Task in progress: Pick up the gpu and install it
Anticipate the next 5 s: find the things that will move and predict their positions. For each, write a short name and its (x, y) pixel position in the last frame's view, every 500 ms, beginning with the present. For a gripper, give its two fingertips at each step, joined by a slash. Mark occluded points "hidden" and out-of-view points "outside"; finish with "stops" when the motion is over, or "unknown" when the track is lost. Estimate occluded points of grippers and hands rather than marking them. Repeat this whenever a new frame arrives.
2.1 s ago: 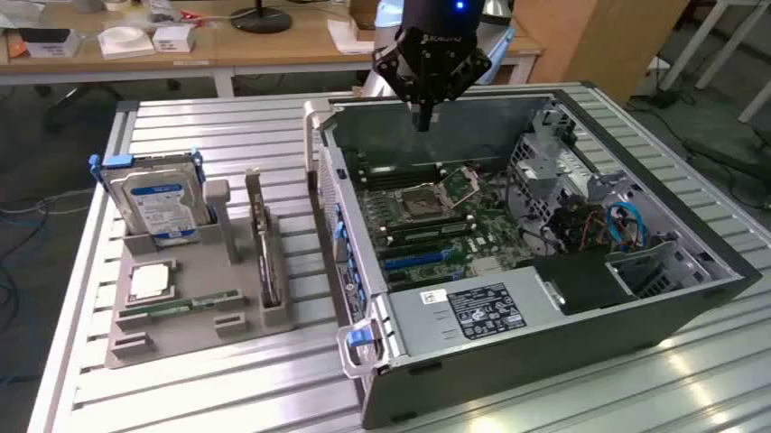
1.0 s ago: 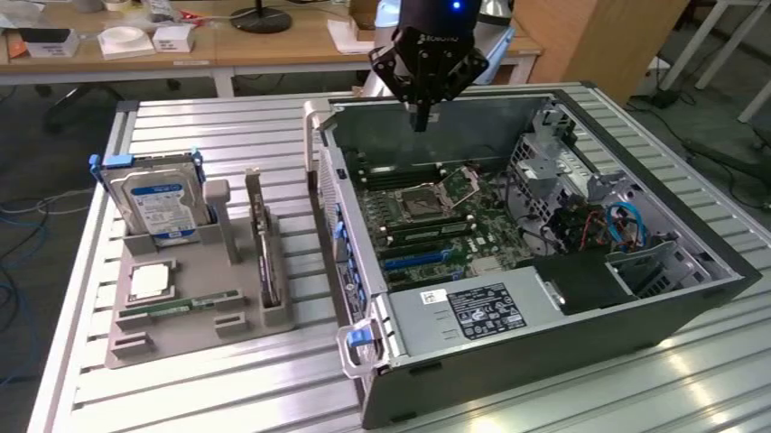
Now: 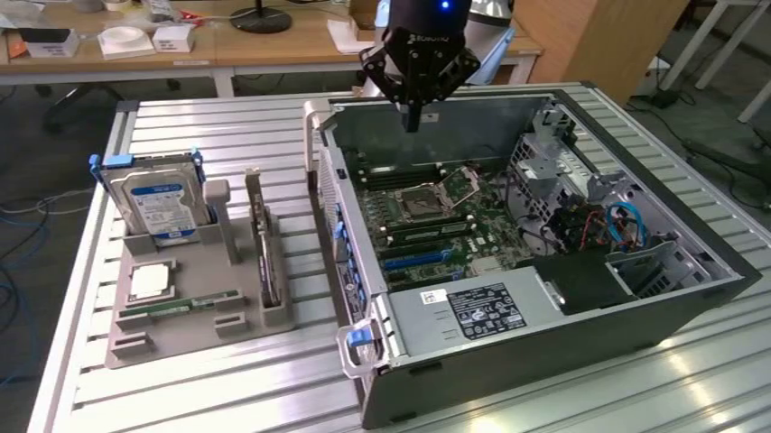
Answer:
gripper: (409, 129)/(409, 129) (404, 130)/(404, 130) (397, 130)/(397, 130) (390, 131)/(390, 131) (383, 131)/(383, 132) (376, 132)/(376, 132) (368, 133)/(367, 133) (360, 134)/(360, 134) (352, 134)/(352, 134) (344, 135)/(344, 135) (337, 136)/(337, 136)

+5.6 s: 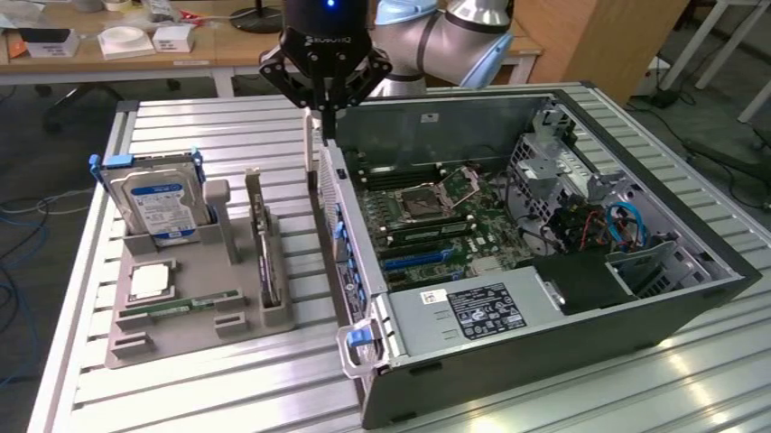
gripper: (328, 136)/(328, 136) (321, 137)/(321, 137) (313, 138)/(313, 138) (304, 138)/(304, 138) (294, 139)/(294, 139) (284, 140)/(284, 140) (274, 141)/(274, 141) (263, 142)/(263, 142) (253, 143)/(253, 143) (244, 144)/(244, 144) (244, 144)/(243, 144)

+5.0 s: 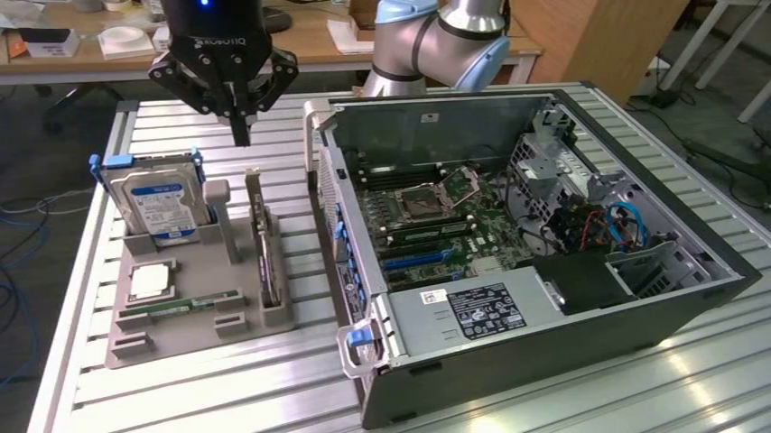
gripper: (244, 144)/(243, 144) (244, 144)/(243, 144) (251, 144)/(236, 145) (261, 142)/(225, 144) (264, 142)/(221, 145) (263, 146)/(220, 150) (264, 155)/(221, 159) (264, 164)/(222, 168) (265, 171)/(223, 175) (265, 177)/(223, 182) (265, 182)/(224, 187)

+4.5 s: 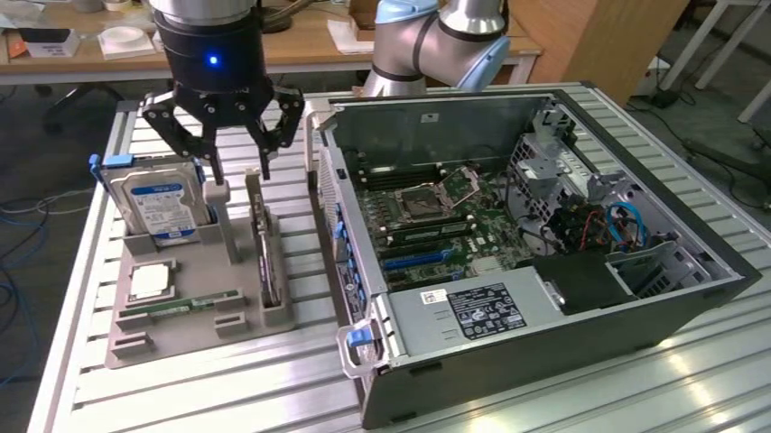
gripper: (265, 177)/(223, 182) (265, 182)/(224, 187) (265, 188)/(224, 193) (266, 193)/(225, 198) (266, 197)/(226, 203) (267, 202)/(226, 208) (267, 207)/(227, 214) (268, 212)/(228, 219) (269, 217)/(230, 224) (271, 220)/(232, 227) (271, 224)/(233, 231)

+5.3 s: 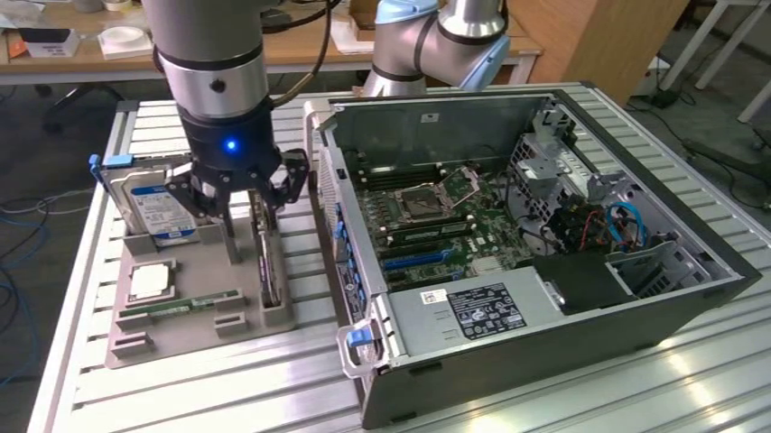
gripper: (272, 227)/(234, 234) (273, 232)/(235, 238) (274, 236)/(236, 241) (274, 239)/(237, 245) (275, 243)/(238, 248) (275, 246)/(239, 251) (276, 249)/(240, 254) (276, 252)/(240, 257) (277, 254)/(241, 259) stops

